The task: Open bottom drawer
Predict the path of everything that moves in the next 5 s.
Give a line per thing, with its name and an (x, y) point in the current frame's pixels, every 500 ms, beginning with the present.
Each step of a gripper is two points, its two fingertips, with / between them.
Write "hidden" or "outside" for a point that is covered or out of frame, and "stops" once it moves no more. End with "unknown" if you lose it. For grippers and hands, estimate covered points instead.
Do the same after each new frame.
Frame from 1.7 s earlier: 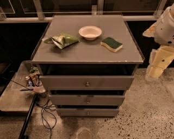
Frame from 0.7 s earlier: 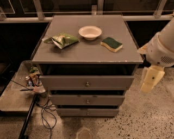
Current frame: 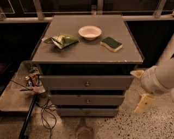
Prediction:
robot gripper with yellow fingers: (131, 73)/(136, 113) (129, 77)/(133, 115) (127, 80)/(131, 117) (123, 86)/(127, 120) (120, 94)/(121, 126) (118, 100)/(117, 132) (117, 103)/(114, 132) (116, 104)/(113, 131) (116, 104)/(112, 131) (115, 104)/(111, 129) (115, 105)/(110, 128)

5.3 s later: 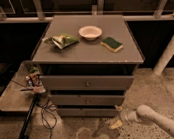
robot gripper with yellow fingers: (115, 106)/(110, 128) (113, 107)/(109, 129) (110, 109)/(107, 131) (107, 107)/(103, 128) (105, 105)/(100, 125) (106, 105)/(100, 123) (107, 105)/(100, 122) (105, 106)/(99, 125) (105, 106)/(98, 126) (104, 106)/(98, 122) (103, 107)/(99, 116)

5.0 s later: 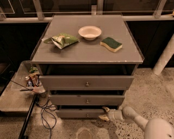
gray drawer with metal knob: (87, 110) (87, 112) (87, 113) (87, 114) (87, 115) (87, 116) (87, 116) (87, 116) (87, 117) (87, 117) (87, 118)
robot gripper with yellow fingers: (103, 107)/(99, 116) (102, 109)/(99, 117) (102, 111)/(100, 118) (101, 113)/(100, 119) (101, 115)/(100, 121) (100, 118)/(100, 123) (100, 119)/(100, 123) (102, 117)/(99, 126) (102, 117)/(100, 127) (102, 118)/(100, 126) (102, 120)/(101, 127)

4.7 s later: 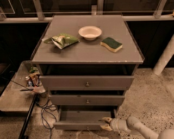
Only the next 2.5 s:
robot gripper with yellow fingers: (102, 119)/(100, 126) (102, 121)/(101, 128) (102, 124)/(101, 130) (102, 124)/(101, 131) (102, 124)/(101, 131) (107, 118)/(103, 136)

